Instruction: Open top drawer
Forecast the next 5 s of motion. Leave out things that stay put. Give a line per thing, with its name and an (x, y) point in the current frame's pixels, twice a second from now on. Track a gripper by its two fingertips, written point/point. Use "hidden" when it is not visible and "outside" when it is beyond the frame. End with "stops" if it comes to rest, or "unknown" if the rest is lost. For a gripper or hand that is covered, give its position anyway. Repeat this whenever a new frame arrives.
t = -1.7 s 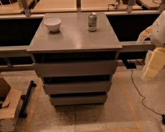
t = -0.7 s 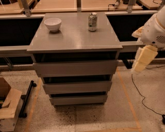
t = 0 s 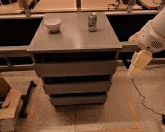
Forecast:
robot gripper: (130, 76)/(129, 40) (123, 77)/(124, 44) (118, 75)/(120, 46) (116, 74)/(118, 47) (114, 76)/(117, 51) (109, 76)/(113, 52) (105, 76)/(108, 54) (101, 76)/(105, 56) (99, 77)/(104, 57) (98, 78)/(103, 58) (98, 77)/(103, 58)

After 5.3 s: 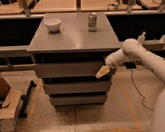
robot gripper: (97, 77)/(103, 59) (97, 73)/(100, 64) (98, 71)/(98, 67) (97, 74)/(98, 66) (97, 77)/(100, 60) (97, 79)/(101, 60) (98, 81)/(102, 62) (98, 81)/(103, 62) (98, 81)/(102, 62) (99, 82)/(102, 63) (99, 82)/(102, 64)

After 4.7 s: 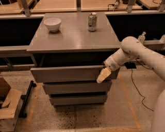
gray top drawer: (75, 68) (75, 69) (75, 69) (75, 69) (75, 69) (75, 69) (75, 69) (75, 71) (75, 75) (75, 76) (75, 77)
robot gripper: (99, 81)/(102, 63) (99, 82)/(102, 64) (99, 82)/(102, 64) (100, 82)/(103, 64) (100, 82)/(103, 64) (100, 82)/(103, 64) (99, 81)/(102, 65) (99, 80)/(101, 68) (99, 81)/(99, 73) (99, 82)/(101, 66) (100, 84)/(102, 65)

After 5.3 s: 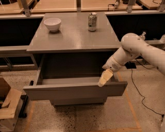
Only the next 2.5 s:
robot gripper: (100, 85)/(103, 67) (105, 92)/(109, 76) (107, 98)/(110, 84) stops

